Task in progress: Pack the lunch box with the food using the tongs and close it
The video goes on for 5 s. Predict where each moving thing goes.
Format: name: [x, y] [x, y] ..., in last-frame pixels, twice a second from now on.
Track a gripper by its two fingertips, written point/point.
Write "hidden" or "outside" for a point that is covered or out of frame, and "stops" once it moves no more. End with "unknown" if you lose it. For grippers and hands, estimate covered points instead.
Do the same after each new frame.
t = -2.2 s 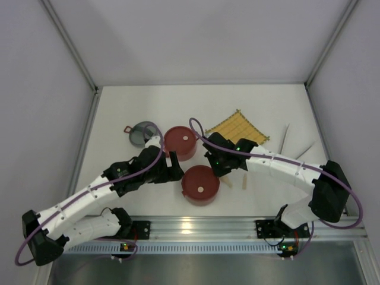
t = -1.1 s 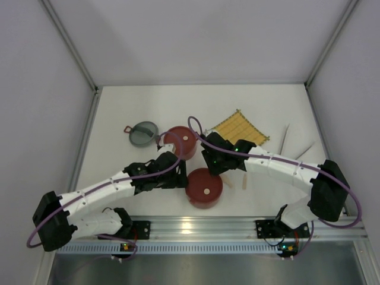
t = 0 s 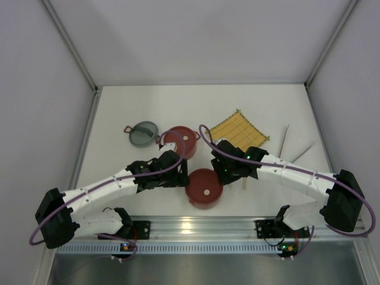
dark red lidded container with side tabs: [204, 188] [202, 188] [201, 189] [199, 189] [197, 189] [200, 186] [200, 188] [198, 190] [191, 191] stops
robot's left gripper: [169, 182]/[188, 181] [170, 181]/[189, 180] [172, 182]/[191, 181] [174, 184]/[192, 182] [178, 183]/[195, 182] [177, 178]/[196, 176] [170, 173]/[190, 172] [165, 175]/[185, 175] [163, 176]/[183, 176] [163, 175]/[183, 175] [165, 171]/[185, 171]
robot's right gripper: [220, 182]/[226, 179] [218, 188]/[224, 185] [213, 189]/[219, 186] [210, 188]/[216, 186] [209, 180]/[215, 178] [208, 172]/[213, 171] [213, 171]/[215, 171] [217, 169]/[221, 168] [217, 169]/[222, 168] [206, 179]/[211, 177] [196, 203]/[201, 199]

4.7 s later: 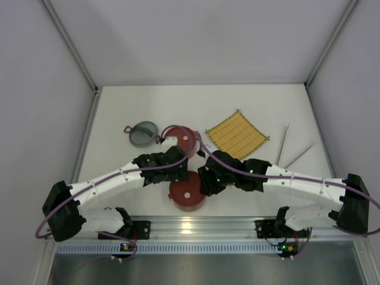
dark red lidded container with side tabs: [188, 191] [188, 191] [188, 190] [187, 186] [189, 175] [190, 169] stops
robot's left gripper: [164, 174]/[184, 174] [164, 165]/[185, 164] [149, 143]/[171, 138] [148, 135]/[171, 131] [148, 139]/[170, 134] [141, 147]/[160, 140] [153, 151]/[170, 143] [156, 152]/[172, 143] [157, 153]/[172, 143] [159, 155]/[172, 145] [161, 153]/[174, 143]
robot's right gripper: [201, 191]/[205, 188] [194, 207]/[198, 203] [188, 215]/[192, 211] [181, 213]/[185, 210] [184, 198]/[189, 195] [183, 187]/[188, 184] [193, 143]/[200, 141] [193, 123]/[200, 123] [190, 119]/[196, 119] [192, 122]/[197, 123] [191, 126]/[196, 127]

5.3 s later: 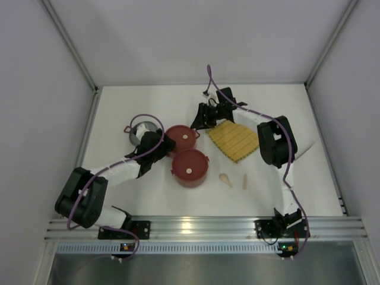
robot's left gripper: [162, 152]/[174, 142] [160, 147]/[172, 137] [161, 154]/[174, 144] [160, 152]/[172, 143] [161, 152]/[174, 143] [163, 150]/[175, 140] [166, 147]/[176, 139] [167, 144]/[174, 136] [169, 141]/[173, 136] stops
robot's right gripper: [191, 128]/[196, 129] [191, 131]/[196, 132] [191, 132]/[195, 133] [191, 132]/[195, 133] [191, 132]/[195, 133] [191, 132]/[195, 133] [191, 132]/[195, 133] [192, 130]/[195, 131] [191, 128]/[194, 129] [195, 128]/[200, 130] [208, 133]/[213, 136]

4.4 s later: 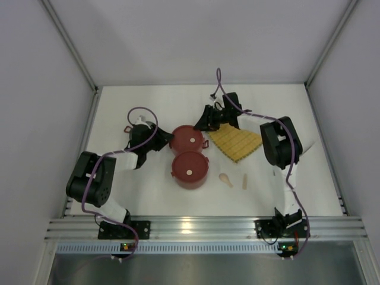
robot's right gripper: [194, 129]/[198, 130] [208, 129]/[213, 131] [206, 138]/[210, 141] [202, 134]/[206, 138] [202, 135]/[206, 139] [201, 137]/[205, 141] [200, 139]/[203, 142] [200, 138]/[202, 140] [200, 138]/[202, 140] [199, 136]/[201, 138] [199, 134]/[201, 136]

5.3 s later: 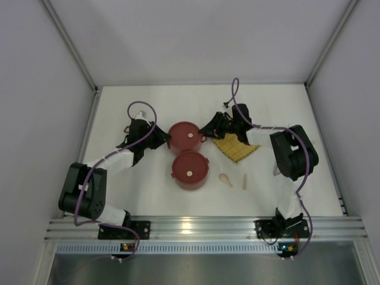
dark red lidded container with side tabs: [190, 170] [190, 170] [190, 170] [190, 170] [190, 170] [190, 170] [190, 170] [190, 172] [190, 174] [190, 182] [190, 182]
dark red lidded container with loop latches: [185, 139] [183, 133] [183, 127] [183, 129] [183, 140] [184, 155] [187, 162] [189, 165] [191, 166] [191, 175] [190, 175]
robot's left gripper: [167, 139]/[170, 136] [165, 134]/[169, 131] [164, 129]/[169, 126] [163, 130]/[168, 127] [162, 142]/[166, 140] [162, 157]/[167, 155] [166, 163]/[170, 162] [169, 165]/[173, 164] [169, 166]/[174, 165] [169, 171]/[174, 171] [166, 172]/[172, 171]
robot's right gripper: [199, 132]/[201, 134] [198, 126]/[200, 128] [198, 120]/[201, 122] [199, 120]/[201, 121] [200, 134]/[202, 135] [201, 149]/[204, 150] [205, 156]/[207, 157] [207, 157]/[210, 157] [208, 151]/[208, 151] [207, 149]/[209, 150] [206, 142]/[212, 142]

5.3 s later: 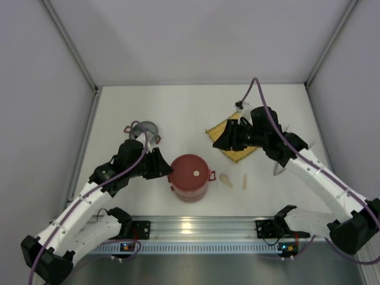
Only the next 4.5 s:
dark red lidded container with side tabs: [190, 182] [190, 182] [190, 182] [190, 182] [190, 182] [190, 182] [185, 177] [178, 167] [175, 161] [175, 161]
dark red lidded container with loop latches: [189, 176] [189, 176] [189, 176] [189, 176] [189, 176] [189, 176] [184, 171] [177, 159] [173, 153] [173, 153]
robot's left gripper: [165, 172]/[172, 170] [160, 166]/[170, 164] [147, 166]/[157, 164] [160, 191]/[162, 190] [157, 189]/[158, 189] [157, 186]/[158, 186] [157, 182]/[158, 181] [157, 179]/[158, 178] [151, 172]/[153, 171] [141, 165]/[147, 157]
robot's right gripper: [214, 144]/[219, 144] [223, 157]/[229, 157] [223, 153]/[230, 153] [219, 147]/[226, 147] [217, 169]/[222, 167] [202, 206]/[206, 203] [185, 198]/[190, 195] [185, 182]/[190, 180] [180, 172]/[185, 171] [186, 162]/[192, 161]

